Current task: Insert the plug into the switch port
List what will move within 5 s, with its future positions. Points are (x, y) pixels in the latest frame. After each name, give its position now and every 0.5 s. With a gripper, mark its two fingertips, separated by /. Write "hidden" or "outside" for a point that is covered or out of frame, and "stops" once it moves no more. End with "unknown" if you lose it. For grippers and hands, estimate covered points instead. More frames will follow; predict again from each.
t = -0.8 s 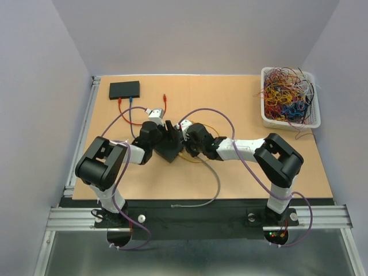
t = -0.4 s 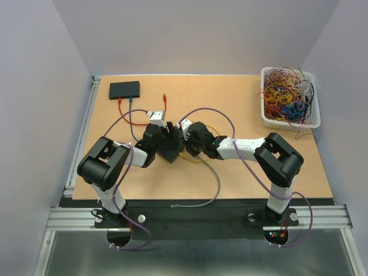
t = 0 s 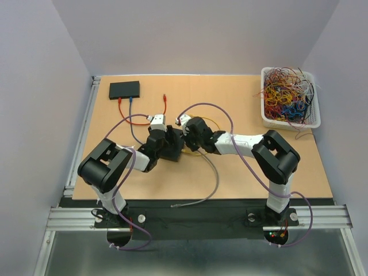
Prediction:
black network switch: (171, 145) (171, 146) (173, 145) (173, 146) (169, 144) (166, 137) (171, 133) (177, 128) (179, 126) stops
grey ethernet cable: (203, 180) (203, 181) (199, 183) (196, 184) (193, 180) (191, 176) (195, 174) (198, 172) (201, 171) stops
yellow ethernet cable: (204, 136) (202, 141) (199, 149) (198, 150) (198, 145) (194, 141) (199, 136) (205, 130) (208, 127) stops
robot's left gripper: (166, 135)/(177, 135) (166, 135)/(176, 135) (170, 135)/(180, 135) (170, 134)/(180, 134) (157, 135)/(173, 132) (157, 129)/(173, 126) (168, 131)/(183, 128) (174, 124)/(188, 120) (175, 116)/(189, 112) (164, 111)/(178, 107) (144, 113)/(160, 107)
robot's right gripper: (184, 145)/(185, 144) (182, 148)/(183, 147) (174, 155)/(175, 154) (176, 153)/(177, 152) (174, 145)/(175, 144) (172, 137)/(173, 136) (179, 139)/(180, 138) (185, 128)/(187, 127) (187, 122)/(190, 121) (186, 123)/(196, 121) (196, 124)/(213, 119)

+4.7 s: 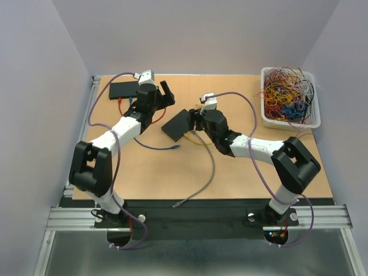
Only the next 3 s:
robot's left gripper: (157, 100)/(172, 96) (133, 123)/(149, 116) (107, 143)/(120, 129) (96, 156)/(108, 141) (96, 148)/(110, 135) (103, 134)/(119, 126) (109, 134)/(125, 130)
robot's right gripper: (188, 117)/(201, 113) (205, 129)/(222, 123) (213, 141)/(229, 133) (211, 149)/(226, 142) (209, 152)/(224, 144) (208, 152)/(222, 145) (204, 158)/(217, 148)

